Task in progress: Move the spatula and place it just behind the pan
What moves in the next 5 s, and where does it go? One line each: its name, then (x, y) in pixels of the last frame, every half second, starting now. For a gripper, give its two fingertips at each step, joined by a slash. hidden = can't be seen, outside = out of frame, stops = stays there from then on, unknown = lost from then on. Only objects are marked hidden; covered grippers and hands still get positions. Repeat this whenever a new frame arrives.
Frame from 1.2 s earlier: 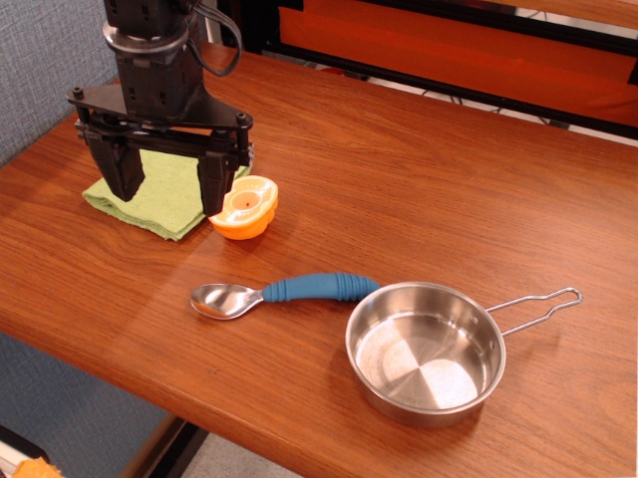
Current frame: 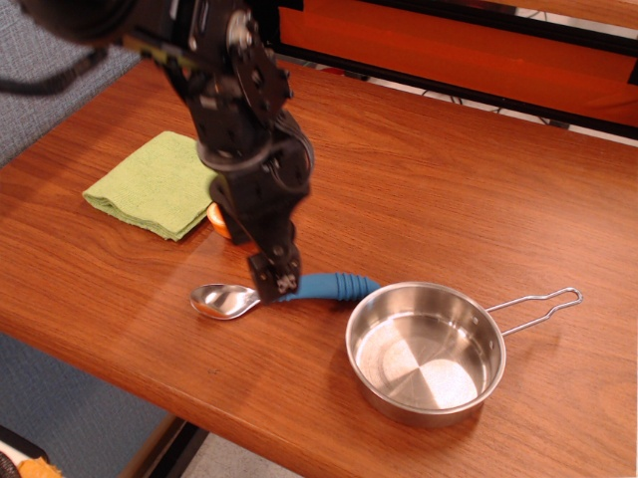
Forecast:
metal spoon with blue handle: (286, 293) (286, 293) (286, 293) (286, 291) (278, 276) (285, 239) (341, 205) (440, 201) (496, 213) (498, 220) (498, 220)
black robot gripper: (238, 242)/(270, 300) (291, 261)/(297, 308) (305, 273)/(305, 318) (310, 286)/(308, 317) (304, 281)/(303, 297) (316, 245)/(314, 261) (374, 213)/(373, 228) (466, 212)/(463, 226) (516, 227)/(509, 240) (523, 221)/(507, 251) (508, 180)/(489, 215)

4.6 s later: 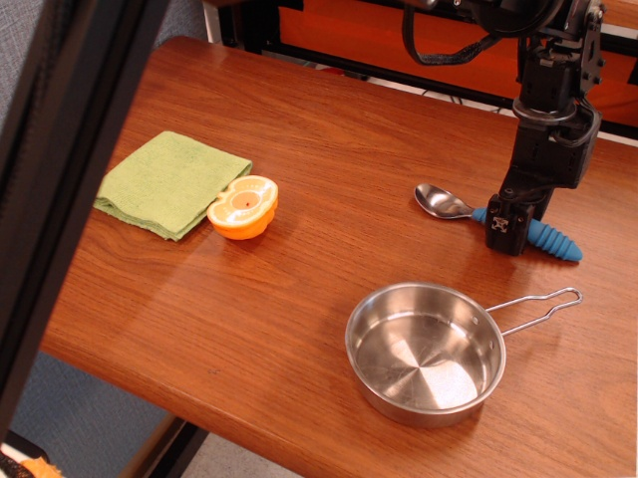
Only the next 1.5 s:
black robot gripper: (525, 217)/(505, 253) (478, 171)/(466, 206) (328, 122)/(350, 163) (219, 139)/(261, 169)

